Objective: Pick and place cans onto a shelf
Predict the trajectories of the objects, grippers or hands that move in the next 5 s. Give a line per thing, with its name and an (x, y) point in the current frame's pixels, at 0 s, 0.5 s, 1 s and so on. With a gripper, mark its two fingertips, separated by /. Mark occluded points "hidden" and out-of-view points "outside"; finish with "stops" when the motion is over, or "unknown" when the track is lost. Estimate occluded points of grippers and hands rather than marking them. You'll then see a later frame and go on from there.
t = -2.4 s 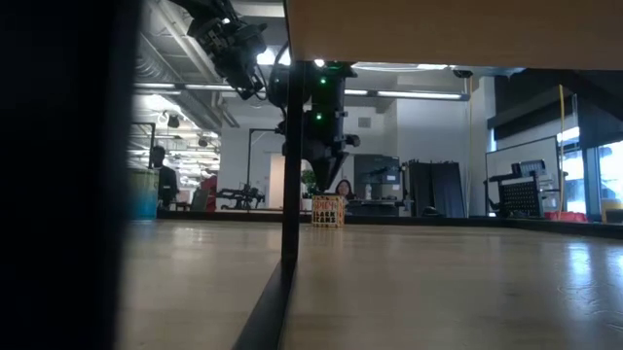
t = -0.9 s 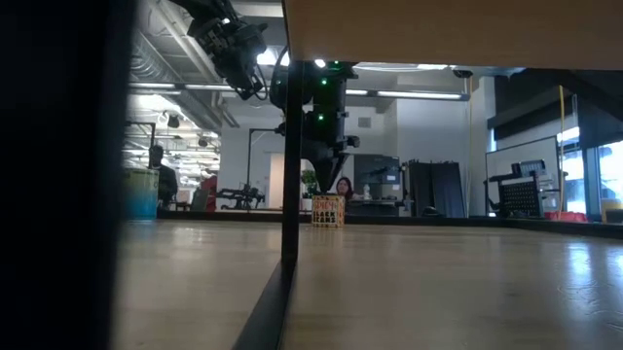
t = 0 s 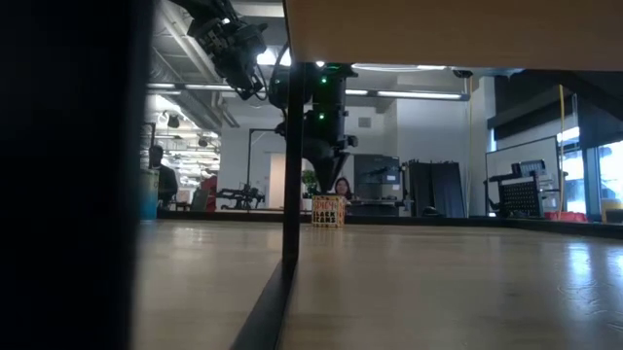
black beans can: (328, 211) (328, 211) (328, 211) (328, 211) (328, 211) (330, 211) (334, 211) (338, 210) (351, 210) (371, 211) (386, 211)
wooden shelf with black metal frame: (353, 126) (357, 127) (357, 127) (367, 128) (368, 128) (380, 130) stops
right gripper: (323, 193)/(327, 193) (324, 197)/(328, 196) (322, 196)/(328, 196) (321, 197)/(328, 196) (321, 198)/(328, 197) (324, 207)/(329, 203) (325, 204)/(329, 201) (326, 201)/(329, 198) (338, 181)/(342, 180) (349, 182)/(352, 181) (352, 183)/(356, 182)

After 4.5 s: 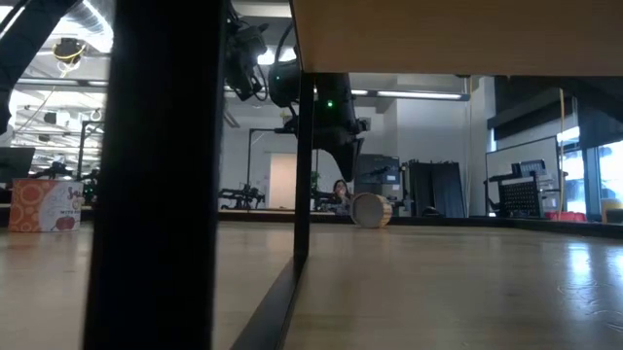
black beans can: (371, 211) (386, 211) (402, 212) (410, 212) (418, 212) (408, 212) (398, 212) (389, 211) (382, 211) stops
right gripper: (349, 182)/(352, 181) (352, 183)/(356, 182) (356, 184)/(360, 182) (387, 182)/(391, 182) (418, 180)/(422, 183) (409, 189)/(414, 190) (401, 198)/(406, 197) (401, 209)/(405, 204) (400, 206)/(401, 202) (392, 198)/(394, 196) (385, 190)/(387, 189)

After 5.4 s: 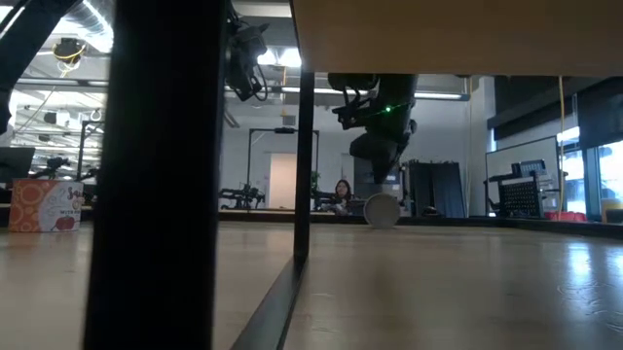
black beans can: (382, 211) (382, 211) (382, 211) (382, 211) (382, 211) (382, 211) (381, 211) (380, 211) (372, 211) (361, 210) (348, 210)
right gripper: (379, 184)/(382, 184) (375, 193)/(380, 193) (384, 194)/(386, 193) (398, 129)/(402, 130) (390, 136)/(394, 138) (389, 168)/(394, 170) (389, 183)/(396, 184) (389, 197)/(398, 198) (381, 202)/(394, 203) (369, 200)/(386, 202) (357, 200)/(375, 203)

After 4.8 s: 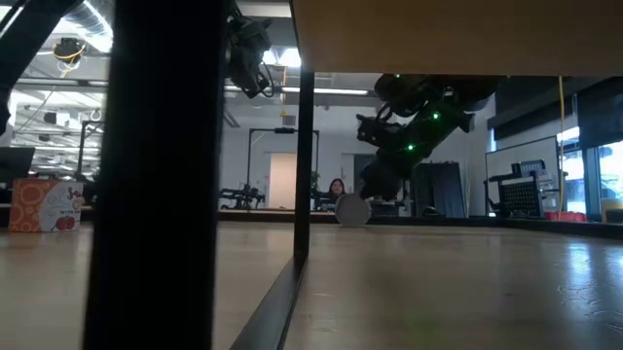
black beans can: (353, 210) (340, 210) (326, 210) (324, 209) (323, 209) (324, 209) (325, 209) (326, 209) (324, 209) (321, 209) (319, 206)
wooden shelf with black metal frame: (380, 130) (380, 130) (380, 130) (382, 130) (382, 130) (388, 131) (395, 132) (401, 133) (409, 135) stops
right gripper: (361, 198)/(381, 201) (345, 196)/(364, 204) (323, 185)/(344, 205) (325, 186)/(344, 206) (325, 186)/(343, 206) (327, 188)/(343, 207) (328, 190)/(343, 207) (330, 193)/(344, 208) (328, 194)/(343, 208) (326, 196)/(339, 207) (324, 194)/(335, 201)

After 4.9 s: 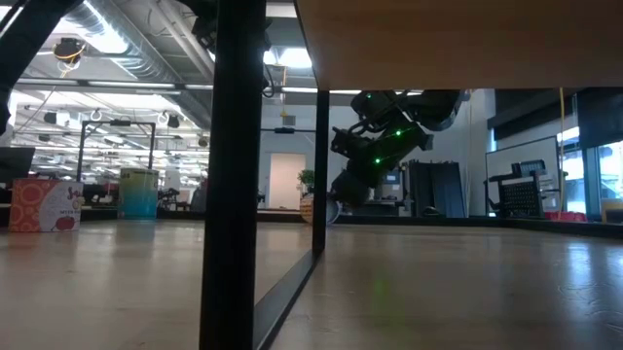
black beans can: (319, 208) (317, 196) (314, 184) (317, 149) (339, 95) hidden hidden hidden hidden hidden hidden
right gripper: (325, 196)/(336, 204) (322, 183)/(332, 189) (318, 170)/(328, 173) (321, 134)/(330, 137) outside outside outside outside outside outside outside

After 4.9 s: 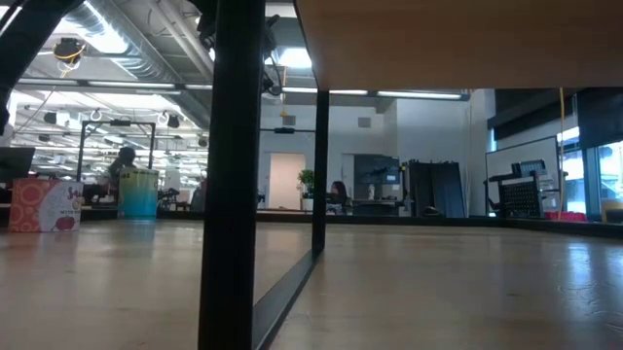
left gripper: (258, 94)/(265, 91) (258, 94)/(265, 91) (258, 94)/(265, 91) (258, 94)/(265, 91) (258, 94)/(265, 91) (260, 89)/(268, 86) (273, 60)/(281, 57) outside outside outside outside

